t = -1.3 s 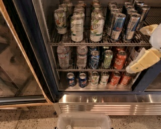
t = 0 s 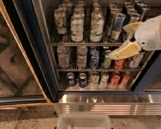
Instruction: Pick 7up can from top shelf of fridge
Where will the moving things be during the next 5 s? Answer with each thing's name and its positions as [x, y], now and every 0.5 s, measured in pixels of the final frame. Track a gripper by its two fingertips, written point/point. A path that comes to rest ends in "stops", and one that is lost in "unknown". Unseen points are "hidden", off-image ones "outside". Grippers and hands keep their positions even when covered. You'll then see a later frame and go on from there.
yellow-fingered robot gripper: [110, 56]/[124, 28] [105, 50]/[122, 26] [100, 44]/[121, 23] [96, 40]/[120, 20] [95, 42]/[119, 23] [97, 47]/[121, 25] [97, 54]/[131, 21] [94, 50]/[125, 22] [90, 46]/[119, 22] [88, 43]/[114, 21] [87, 40]/[112, 21]

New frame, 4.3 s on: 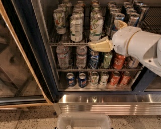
yellow-fingered robot gripper: [88, 44]/[115, 22] [87, 41]/[113, 21] [86, 38]/[110, 20] [84, 38]/[107, 22] [83, 37]/[104, 22] [83, 36]/[105, 22] [84, 35]/[105, 22] [85, 34]/[106, 22] [85, 30]/[105, 19] [87, 29]/[104, 20] [87, 28]/[104, 20]

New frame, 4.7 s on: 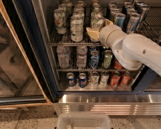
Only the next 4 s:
white 7up can: [97, 28] [96, 29] [96, 29] [96, 29] [96, 26] [95, 23] [94, 21] [96, 19] [100, 18]
yellow-fingered robot gripper: [87, 29]/[104, 20] [87, 28]/[104, 20] [88, 28]/[103, 20] [88, 27]/[103, 21] [88, 25]/[104, 18] [86, 21]/[103, 14] [85, 19]/[102, 11] [87, 17]/[105, 8] [90, 15]/[110, 6]

